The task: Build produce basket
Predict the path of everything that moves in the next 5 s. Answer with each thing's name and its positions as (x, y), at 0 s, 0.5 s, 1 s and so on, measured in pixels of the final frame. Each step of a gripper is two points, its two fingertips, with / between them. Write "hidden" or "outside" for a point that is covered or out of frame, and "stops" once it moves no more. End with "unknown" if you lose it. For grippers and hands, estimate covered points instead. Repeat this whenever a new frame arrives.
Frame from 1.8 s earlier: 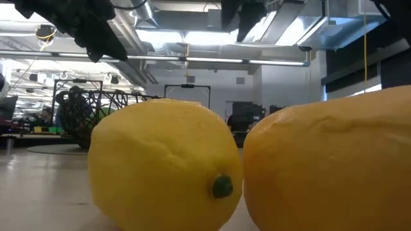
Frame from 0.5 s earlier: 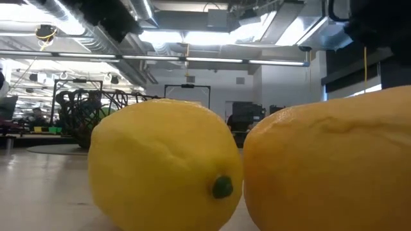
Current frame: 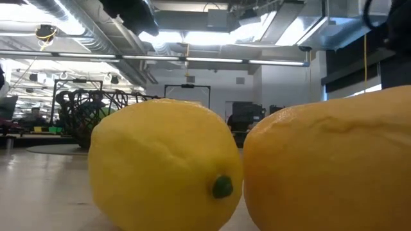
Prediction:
green cucumber: hidden hidden hidden hidden hidden hidden hidden hidden (376, 60) (272, 38) (199, 52)
robot's left gripper: (158, 36)/(155, 32) (161, 34)/(158, 30) (163, 32)/(160, 27) (166, 28)/(163, 24) (167, 30)/(164, 25) (167, 31)/(165, 27) (167, 32)/(165, 28) (167, 32)/(165, 28) (164, 34)/(164, 30) (146, 26)/(147, 22) (138, 26)/(140, 23)
robot's right gripper: outside outside outside outside outside outside outside outside (364, 80)/(377, 84) (245, 27)/(252, 33) (184, 24)/(189, 31)

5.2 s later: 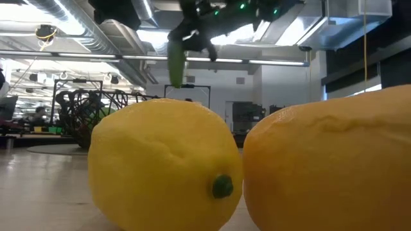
green cucumber: (176, 62) (172, 80) (168, 98) (158, 105) (155, 105) stops
robot's left gripper: (138, 26)/(140, 23) (136, 29)/(138, 26) (136, 29)/(138, 26) (134, 31)/(136, 28) (133, 27)/(135, 24) (109, 27)/(108, 20) (42, 28)/(41, 17) outside outside outside outside
robot's right gripper: (167, 39)/(172, 45) (156, 68)/(161, 73) (153, 84)/(162, 93) (151, 75)/(159, 84) (159, 44)/(167, 53) outside/(176, 8) outside stops

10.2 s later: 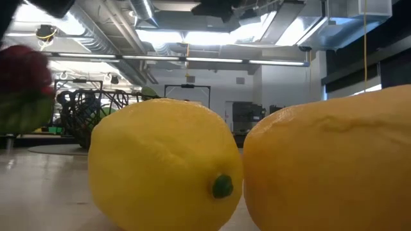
bunch of red grapes: (14, 87) (45, 29) (43, 31) (63, 23) (117, 41) (126, 61) (131, 86) (134, 101) (133, 112) hidden hidden
purple onion braid: hidden (29, 119) (37, 126) (41, 131) stops
robot's left gripper: (3, 73)/(3, 73) (55, 15)/(55, 15) (9, 23)/(9, 23) (81, 7)/(81, 7) (124, 30)/(124, 30) (128, 53)/(128, 53) (134, 81)/(134, 81) (134, 94)/(134, 94) (131, 96)/(137, 95) (129, 85)/(136, 84) (116, 56)/(118, 48)
robot's right gripper: outside/(191, 10) (211, 5)/(210, 14) (213, 7)/(211, 16) (215, 10)/(213, 18) (214, 9)/(213, 18) (213, 7)/(211, 16) (213, 7)/(211, 16) (213, 8)/(211, 16) (213, 9)/(212, 17) (213, 10)/(212, 18) (215, 1)/(211, 12)

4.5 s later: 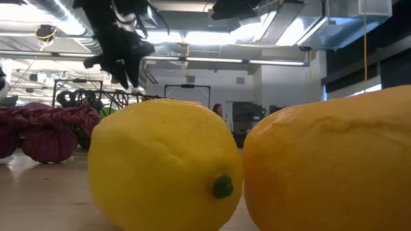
robot's left gripper: (129, 85)/(136, 84) (116, 56)/(118, 48) (72, 29)/(72, 15) (77, 28)/(77, 14) stops
robot's right gripper: (213, 10)/(212, 18) (215, 1)/(211, 12) (238, 0)/(236, 15) (273, 35)/(283, 44) (283, 41)/(296, 54) (275, 75)/(291, 90) (270, 93)/(288, 108) (282, 87)/(303, 94) (279, 121)/(301, 123) (268, 153)/(289, 152) (267, 159)/(287, 158)

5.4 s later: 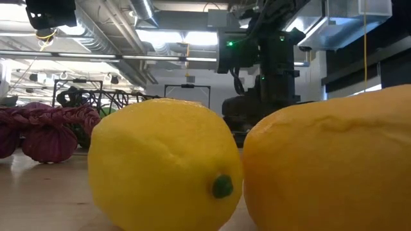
red chili pepper: hidden hidden hidden hidden (190, 32) (175, 61) (172, 77) (169, 93) (167, 107) stops
robot's left gripper: (80, 26)/(78, 12) (80, 26)/(77, 13) (80, 26)/(77, 13) (80, 26)/(77, 13) (92, 28)/(92, 17) (107, 26)/(109, 17) (105, 21)/(107, 12) stops
robot's right gripper: (267, 159)/(286, 158) (268, 159)/(285, 158) (270, 158)/(276, 158) (224, 105)/(229, 107) (181, 25)/(185, 27) (168, 45)/(171, 47) (175, 76)/(178, 78) (170, 93)/(174, 95) (162, 100)/(167, 103) stops

